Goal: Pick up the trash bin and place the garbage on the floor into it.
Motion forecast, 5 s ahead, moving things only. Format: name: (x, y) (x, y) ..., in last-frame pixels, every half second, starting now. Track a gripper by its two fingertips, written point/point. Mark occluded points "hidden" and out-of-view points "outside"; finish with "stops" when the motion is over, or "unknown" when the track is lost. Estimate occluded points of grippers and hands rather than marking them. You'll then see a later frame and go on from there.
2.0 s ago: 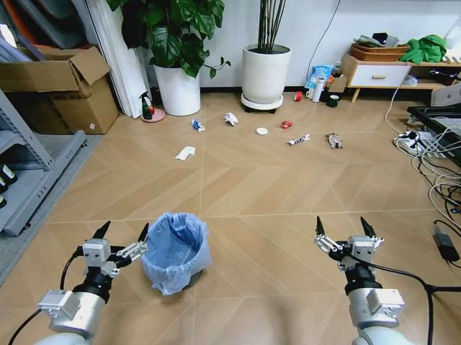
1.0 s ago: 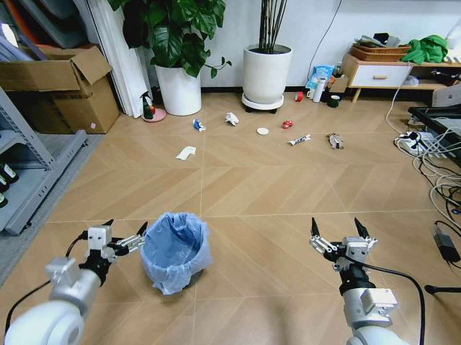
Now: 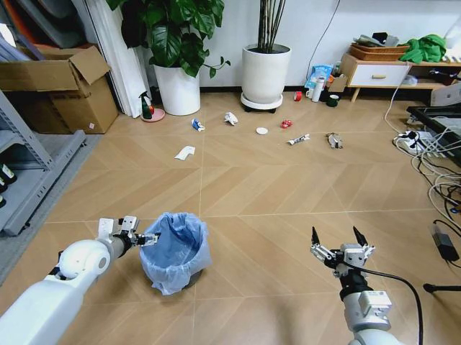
trash bin with blue liner: (176, 252) (176, 252) (176, 252) (174, 254) (171, 237) (173, 234) (176, 230) (178, 226) (179, 228) stops
flat white tissue: (185, 152) (185, 152) (185, 152) (185, 152) (185, 152) (185, 156) (186, 160) (186, 164) (192, 177) (199, 189) (215, 207)
blue and white carton: (198, 125) (198, 125) (198, 125) (198, 125) (198, 125) (198, 128) (199, 130) (199, 133) (205, 142) (211, 151) (225, 162)
crumpled white paper: (230, 119) (230, 119) (230, 119) (230, 119) (230, 119) (231, 121) (232, 124) (233, 127) (241, 135) (249, 142) (264, 152)
robot's left gripper: (136, 232)/(159, 234) (136, 239)/(158, 241) (147, 240)/(156, 241) (152, 238)/(152, 238) (146, 225)/(146, 225) (137, 211)/(137, 211) (147, 217)/(147, 217) (148, 219)/(148, 219) (149, 220)/(150, 220) stops
robot's right gripper: (350, 228)/(315, 229) (349, 228)/(314, 229) (347, 228)/(313, 229) (349, 227)/(314, 228) (363, 219)/(327, 218) (378, 215)/(340, 213) (377, 217)/(339, 215) (373, 219)/(336, 217) (370, 219)/(332, 217) stops

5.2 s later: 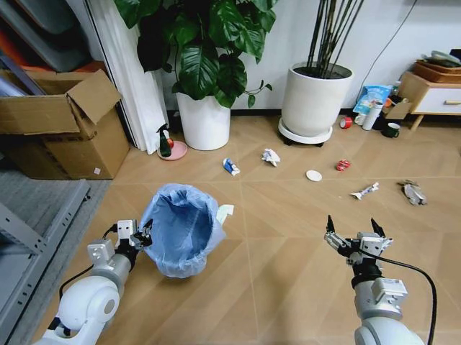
flat white tissue: (222, 214) (239, 237) (255, 260) (258, 264) (257, 264) (257, 263) (256, 263) (256, 262) (258, 260) (262, 252) (272, 221)
blue and white carton: (231, 167) (245, 181) (259, 195) stops
crumpled white paper: (271, 157) (287, 170) (303, 183) stops
robot's left gripper: (151, 222)/(151, 222) (152, 222)/(152, 222) (153, 223)/(153, 223) (148, 223)/(148, 223) (148, 226)/(148, 226) (144, 229)/(144, 229) (146, 230)/(146, 230) (148, 230)/(148, 230) stops
robot's right gripper: (368, 220)/(331, 217) (369, 219)/(331, 217) (366, 222)/(330, 220) (337, 225)/(310, 227) (303, 238)/(282, 243) (267, 244)/(249, 252) (268, 251)/(250, 258) (267, 254)/(251, 260) (263, 257)/(257, 258) (264, 256)/(263, 256) (279, 221)/(279, 221)

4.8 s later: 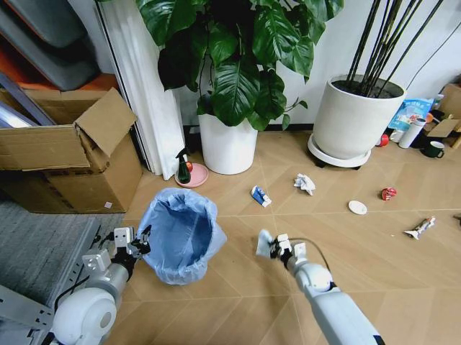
trash bin with blue liner: (181, 235) (181, 241) (190, 230) (194, 237) (200, 231) (197, 232) (192, 236) (188, 239) (183, 243) stops
flat white tissue: (265, 244) (282, 188) (225, 183) (182, 192) (187, 206) (201, 238) (196, 242) (191, 247) (186, 252) stops
blue and white carton: (261, 196) (261, 196) (261, 196) (261, 196) (261, 196) (261, 196) (261, 197) (261, 198) (261, 199) (264, 214) (268, 233)
crumpled white paper: (305, 184) (305, 184) (305, 184) (305, 184) (305, 184) (305, 184) (305, 185) (305, 185) (305, 186) (311, 199) (318, 216)
robot's left gripper: (150, 228)/(150, 228) (152, 229)/(152, 229) (162, 218)/(162, 218) (168, 219)/(168, 219) (173, 216)/(173, 216) (170, 217)/(170, 217) (159, 221)/(159, 221) (155, 227)/(156, 227) stops
robot's right gripper: (268, 242)/(268, 242) (288, 189)/(288, 189) (231, 179)/(231, 179) (185, 188)/(185, 188) (196, 199)/(189, 203) (201, 196)/(182, 207) (242, 181)/(218, 189) (313, 188)/(287, 192) (314, 197)/(288, 198) (311, 201)/(285, 203) (311, 203)/(285, 204)

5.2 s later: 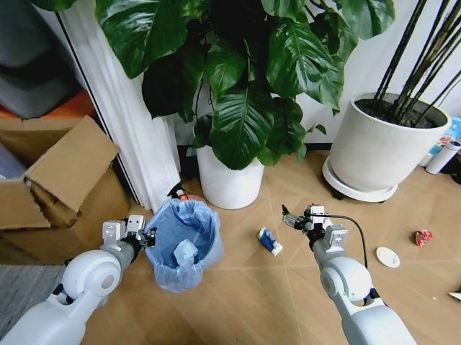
trash bin with blue liner: (184, 244) (184, 243) (185, 243) (186, 244) (186, 245) (185, 246) (186, 247) (191, 249) stops
flat white tissue: (185, 253) (186, 252) (187, 252) (188, 253) (187, 254) (187, 255) (188, 257) (192, 259) (195, 259) (198, 257) (201, 255)
blue and white carton: (270, 241) (271, 250) (272, 253) (272, 253) (272, 250) (273, 245) (264, 218) (240, 194) (206, 211) (193, 239) (190, 263)
crumpled white paper: (321, 224) (324, 231) stops
robot's left gripper: (155, 229)/(155, 229) (156, 229)/(156, 229) (157, 229)/(157, 229) (158, 230)/(159, 230) (157, 230)/(157, 230) (157, 230)/(157, 230) (156, 232)/(156, 232) (163, 233)/(163, 233) stops
robot's right gripper: (310, 204)/(284, 205) (300, 225)/(279, 231) (288, 242)/(269, 250) (284, 251)/(267, 257) (277, 255)/(271, 257) (274, 249)/(273, 250) (272, 219)/(271, 220) (244, 201)/(243, 201) (205, 221)/(203, 223) (204, 226)/(191, 236) (232, 200)/(209, 215)

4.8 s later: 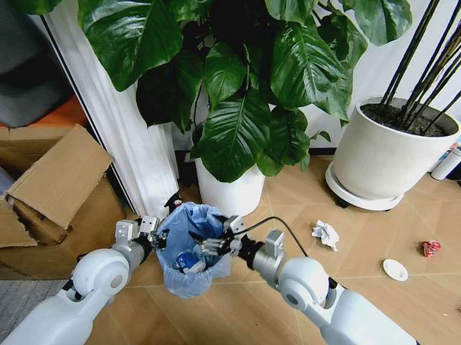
crumpled white paper: (326, 234) (325, 235) (323, 235) (291, 236) (259, 237) (252, 238) (253, 247) (254, 257) (254, 259) stops
robot's right gripper: (213, 215)/(193, 230) (264, 198)/(240, 208) (278, 204)/(254, 212) (278, 205)/(255, 213) (279, 206)/(256, 213) (282, 206)/(259, 211) (280, 209)/(257, 214) (283, 219)/(261, 225) (273, 246)/(255, 256) (263, 252)/(245, 261) (259, 258)/(245, 265)

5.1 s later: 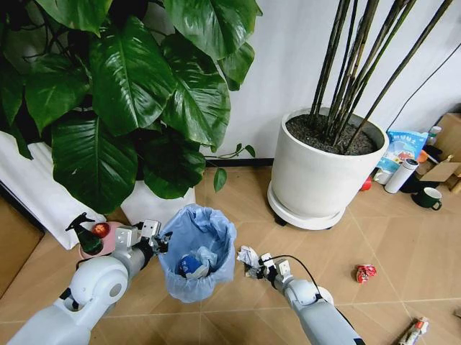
crumpled white paper: (250, 260) (251, 257) (254, 234) (256, 199) (225, 210) (204, 227) (202, 249) (203, 257) (200, 250) stops
robot's right gripper: (258, 258)/(246, 264) (254, 260)/(251, 261) (259, 237)/(259, 237) (260, 198)/(260, 198) (224, 204)/(224, 204) (208, 227)/(204, 230) (211, 228)/(196, 243) (218, 217)/(196, 237) (265, 198)/(242, 211) (321, 230)/(299, 239) (353, 274)/(330, 278)

